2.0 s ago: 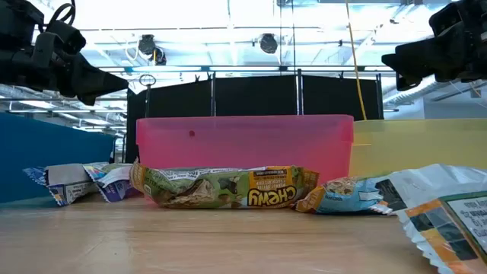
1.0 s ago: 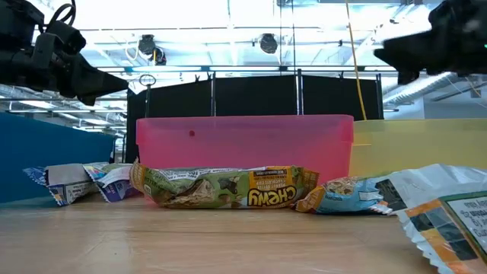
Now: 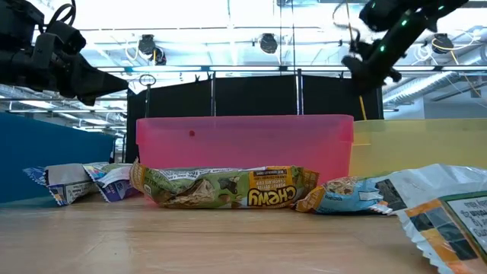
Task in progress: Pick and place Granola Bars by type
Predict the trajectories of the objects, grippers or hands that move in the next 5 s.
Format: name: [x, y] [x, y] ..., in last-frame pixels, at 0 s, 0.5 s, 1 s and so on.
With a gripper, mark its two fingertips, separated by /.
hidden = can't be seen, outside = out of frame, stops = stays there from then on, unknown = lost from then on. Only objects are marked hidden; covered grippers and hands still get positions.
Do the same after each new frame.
robot's right gripper: [348, 105]/[354, 105] [355, 137]/[359, 138] [356, 161]/[360, 161] [357, 167]/[363, 167] [366, 174]/[372, 173] [365, 180]/[369, 178] [360, 171]/[360, 171] [353, 118]/[353, 118] [399, 129]/[399, 129] [410, 164]/[410, 164] [394, 162]/[394, 163]

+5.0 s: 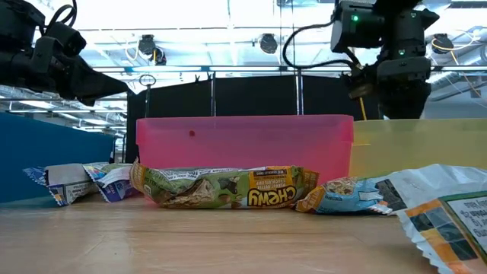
blue and red granola bar: hidden hidden hidden hidden hidden hidden hidden hidden [366, 72] [404, 111] hidden
robot's right gripper: [394, 162]/[394, 163] [314, 80]/[316, 85] [326, 119]/[333, 120] [347, 162]/[352, 158] [328, 161]/[335, 160] [331, 176]/[337, 175] [340, 180]/[342, 179] [325, 147]/[326, 147] [350, 85]/[350, 85] [402, 138]/[402, 138] [398, 158]/[399, 158]

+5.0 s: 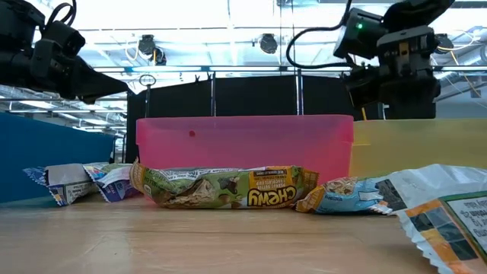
robot's right gripper: [398, 158]/[399, 158] [384, 151]/[386, 162] [320, 101]/[320, 115] [297, 86]/[302, 88] [320, 129]/[324, 127] [327, 142]/[331, 140] [326, 153]/[333, 151] [330, 161]/[337, 160] [328, 167]/[336, 166] [333, 176]/[340, 175] [333, 173]/[340, 172]

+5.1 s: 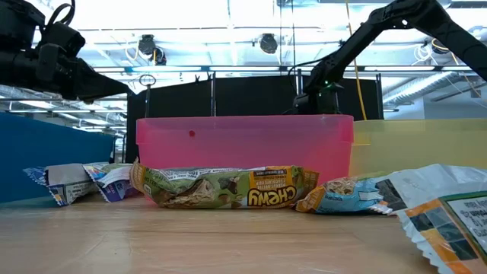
blue and red granola bar: hidden hidden hidden hidden [340, 111] [378, 106] hidden hidden hidden hidden hidden
robot's left gripper: [129, 88]/[128, 87] [129, 88]/[128, 87] [129, 88]/[128, 87] [130, 88]/[128, 87] [130, 88]/[128, 87] [130, 88]/[128, 87] [130, 88]/[128, 87] [131, 76]/[130, 75] stops
robot's right gripper: [332, 173]/[338, 172] [329, 173]/[336, 172] [333, 175]/[333, 175] [321, 148]/[321, 148] [328, 91]/[328, 91] [373, 125]/[373, 125] [373, 154]/[373, 154] [349, 142]/[352, 150] [302, 45]/[297, 66] [347, 38]/[335, 64] [428, 154]/[399, 168]

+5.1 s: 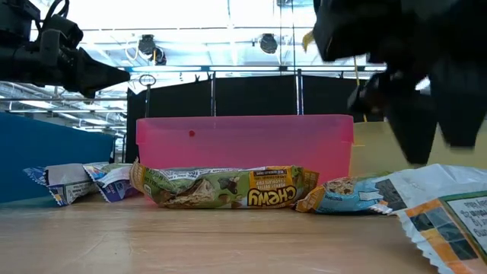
blue granola bar with orange ends: [369, 195] [368, 197] [373, 198] [396, 185] [377, 109] [281, 50] [251, 110] hidden hidden hidden hidden
yellow plastic bin: [426, 160] [416, 154] [408, 150] [411, 155] [419, 156] [423, 160] stops
robot's right gripper: [438, 186]/[405, 194] [442, 216]/[408, 221] [449, 225]/[417, 227] [462, 218]/[458, 218] [419, 139]/[418, 139] [299, 86]/[299, 86] [271, 137]/[270, 138] [281, 104]/[275, 114] outside/[406, 35] outside/[468, 162] outside

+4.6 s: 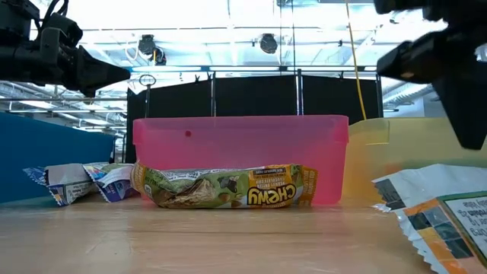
white and orange granola bar: [460, 217] [460, 217] [450, 215] [425, 128] [328, 54] [240, 16] hidden hidden hidden hidden hidden
robot's right gripper: outside/[465, 177] outside outside outside outside [249, 94]/[249, 94] [275, 160]/[275, 160] [267, 146]/[265, 150] [397, 48]/[359, 82] outside/[471, 134] outside

